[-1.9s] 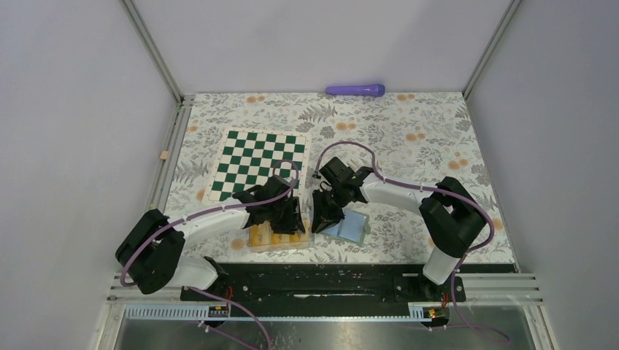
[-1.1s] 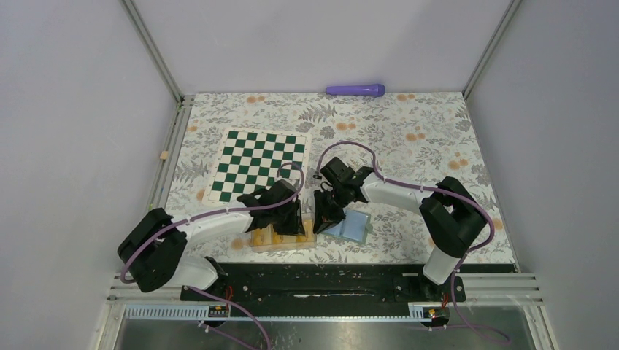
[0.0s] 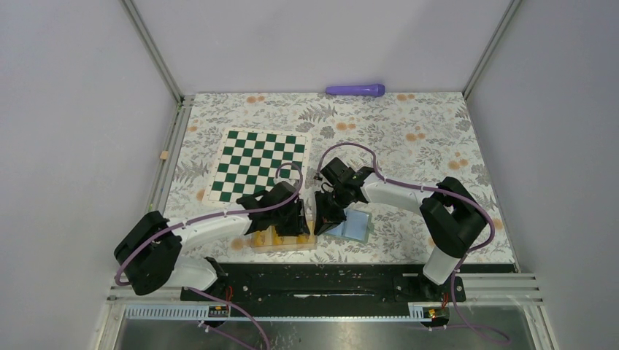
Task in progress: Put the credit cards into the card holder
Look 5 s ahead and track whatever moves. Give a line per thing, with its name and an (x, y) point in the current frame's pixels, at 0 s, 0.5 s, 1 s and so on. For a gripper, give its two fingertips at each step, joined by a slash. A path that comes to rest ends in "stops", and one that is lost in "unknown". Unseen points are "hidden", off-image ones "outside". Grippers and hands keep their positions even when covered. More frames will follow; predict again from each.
orange credit card: (284, 235) (285, 235) (285, 235) (285, 234) (284, 234) (285, 233) (287, 232) (289, 230) (290, 228) (290, 226) (291, 218)
robot's left gripper: (299, 233)/(308, 232) (299, 233)/(310, 232) (302, 218)/(313, 216) (258, 219)/(272, 216) (264, 226)/(274, 223) (270, 235)/(275, 233) (281, 233)/(283, 232) (285, 232)/(287, 232) (286, 232)/(286, 232) (286, 232)/(287, 232) (281, 231)/(285, 230)
robot's right gripper: (316, 233)/(316, 233) (316, 233)/(316, 233) (318, 228)/(324, 227) (297, 223)/(305, 221) (285, 233)/(296, 233) (280, 232)/(291, 232) (283, 232)/(295, 231) (289, 231)/(303, 230) (295, 230)/(301, 231) (290, 232)/(291, 232) (294, 231)/(294, 231)

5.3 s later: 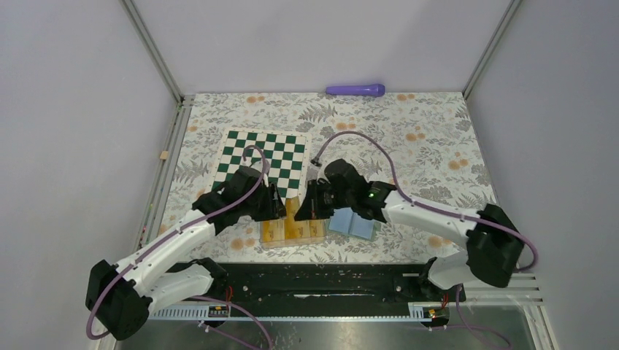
blue card holder: (352, 223) (352, 223) (352, 222) (352, 222) (360, 225) (362, 225) (363, 225) (365, 222) (363, 224) (360, 228) (359, 230)
orange credit card: (293, 209) (332, 209) (355, 210) (356, 212) (363, 213) (365, 214) (366, 214) (363, 211) (361, 214) (360, 220) (365, 223)
robot's left gripper: (279, 214)/(288, 213) (313, 207)/(321, 206) (334, 205)/(341, 204) (328, 210)/(333, 210) (337, 213)/(339, 213) stops
robot's right gripper: (296, 217)/(296, 217) (353, 213)/(353, 213) (356, 213)/(356, 213) (356, 215)/(356, 215) (364, 215)/(364, 215) (368, 217)/(368, 217) (368, 218)/(368, 218) (362, 214)/(362, 214) (360, 216)/(360, 216) (360, 223)/(360, 223) (362, 227)/(362, 227)

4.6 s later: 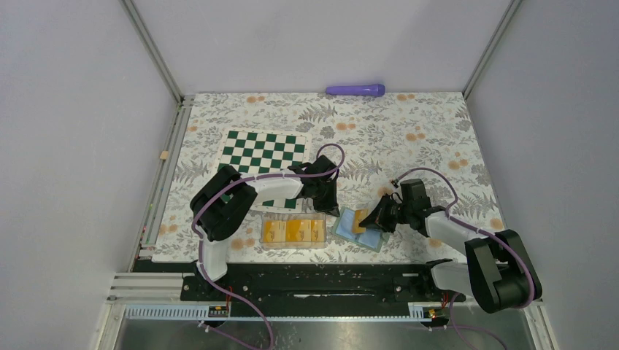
orange credit card: (360, 221) (367, 224) (370, 225) (364, 214) (362, 208) (360, 218) (361, 224) (356, 224) (359, 225) (351, 227) (352, 229)
robot's right gripper: (360, 225)/(360, 225) (364, 229)/(364, 229) (372, 231)/(372, 231) (363, 215)/(363, 215) (363, 213)/(363, 213) (360, 222)/(360, 222) (361, 229)/(361, 229) (358, 229)/(358, 229) (360, 226)/(368, 230) (347, 231)/(357, 233) (345, 228)/(360, 229)

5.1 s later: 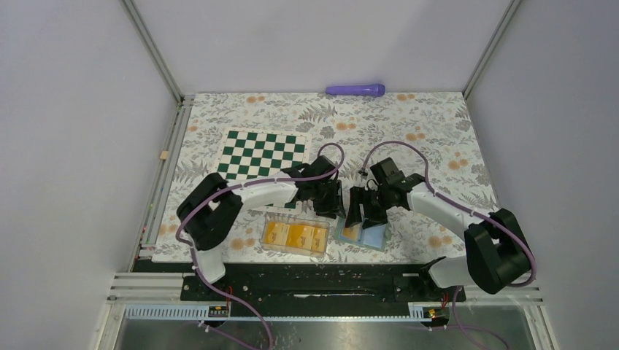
robot's left gripper: (336, 217)/(345, 216) (343, 216)/(352, 215) (345, 223)/(347, 223) (349, 220)/(350, 220) (356, 218)/(357, 218) (364, 220)/(366, 220) (369, 231)/(377, 231) (347, 204)/(355, 201) (299, 213)/(309, 210) (284, 228)/(294, 227) (292, 232)/(298, 231)
robot's right gripper: (346, 226)/(362, 227) (360, 233)/(367, 234) (363, 235)/(365, 235) (363, 236)/(364, 236) (363, 236)/(364, 236) (373, 228)/(374, 228) (384, 219)/(385, 219) (378, 221)/(380, 221) (345, 219)/(347, 219) (315, 229)/(318, 229) (311, 239)/(311, 239)

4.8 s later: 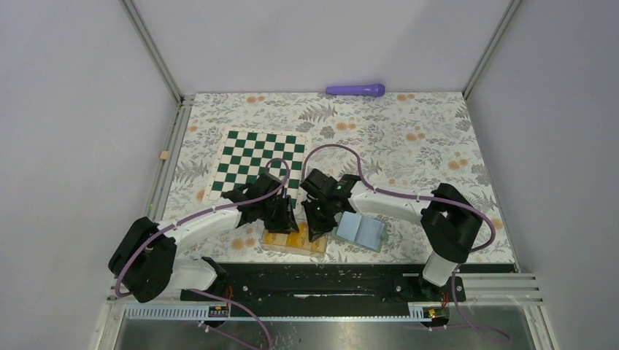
robot's left gripper: (291, 231)/(298, 230) (292, 233)/(298, 232) (293, 236)/(298, 235) (296, 237)/(300, 236) (298, 236)/(302, 235) (301, 236)/(304, 235) (304, 237)/(306, 237) (311, 237)/(313, 237) (321, 239)/(325, 238) (307, 239)/(315, 239) (316, 241)/(320, 240)
robot's right gripper: (311, 239)/(311, 239) (312, 238)/(312, 238) (313, 240)/(313, 240) (313, 241)/(313, 241) (315, 242)/(315, 242) (316, 243)/(316, 243) (319, 246)/(319, 246) (320, 245)/(320, 245) (330, 223)/(330, 223) (333, 232)/(338, 232) (331, 236)/(335, 236)

